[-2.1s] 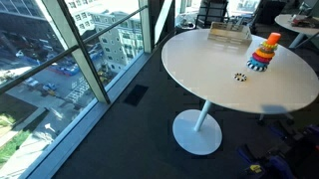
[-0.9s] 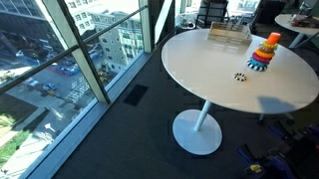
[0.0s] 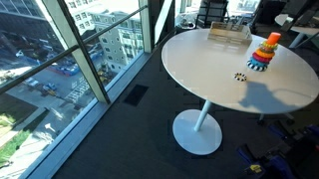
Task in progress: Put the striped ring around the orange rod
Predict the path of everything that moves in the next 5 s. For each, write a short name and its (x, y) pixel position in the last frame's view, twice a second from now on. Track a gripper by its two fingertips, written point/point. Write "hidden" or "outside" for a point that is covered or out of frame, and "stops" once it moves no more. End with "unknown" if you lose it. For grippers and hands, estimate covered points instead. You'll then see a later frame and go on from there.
gripper: (303, 24)/(285, 31) (290, 41)/(273, 45) (279, 54)/(260, 56) (268, 57)/(249, 58) (264, 58)/(245, 59) (264, 59)/(245, 60) (260, 62)/(241, 62) (255, 66)/(236, 65) (251, 70)/(233, 69) (247, 73)/(230, 72) (247, 75)/(230, 73)

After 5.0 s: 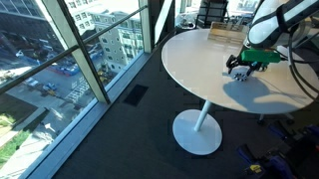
black and white striped ring: (240, 77) (240, 77) (240, 77) (239, 77) (238, 76) (243, 67) (250, 56) (260, 44) (271, 34) (276, 29) (278, 29)
gripper: (247, 75)/(230, 73) (247, 76)/(230, 74) (247, 78)/(230, 76) (245, 78)/(231, 76) (243, 77)/(232, 75) (246, 70)/(234, 68) (256, 58)/(243, 56) (268, 45)/(254, 45) (279, 34)/(264, 34) (286, 31)/(270, 29) (286, 32)/(271, 30)

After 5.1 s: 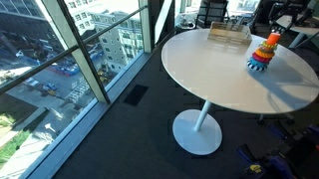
black and white striped ring: (278, 29) (276, 31) (275, 32) (276, 33) (277, 34) (275, 37) (271, 43) (270, 45) (271, 46) (270, 45) (268, 45)
gripper: (285, 32)/(271, 30) (283, 33)/(268, 31) (282, 34)/(268, 32) (283, 35)/(269, 33) (286, 36)/(271, 34) (286, 37)/(271, 35) (291, 37)/(269, 34) (290, 36)/(269, 33) (285, 39)/(270, 36) (281, 39)/(271, 38) (279, 38)/(270, 37)

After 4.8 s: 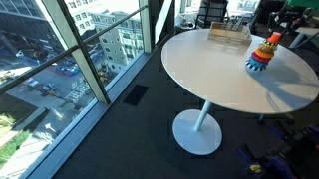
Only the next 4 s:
black and white striped ring: (269, 45) (267, 45) (265, 49) (267, 53) (266, 57) stops
ring stacking toy with orange rod: (262, 54) (259, 56) (258, 59) (260, 64) (259, 67) stops
gripper: (280, 39)/(270, 37) (277, 40)/(267, 38) (275, 43)/(265, 42) (277, 46)/(267, 47) (276, 50)/(266, 50) (280, 48)/(264, 48) (292, 41)/(270, 42) (309, 36)/(286, 39) outside/(306, 25)

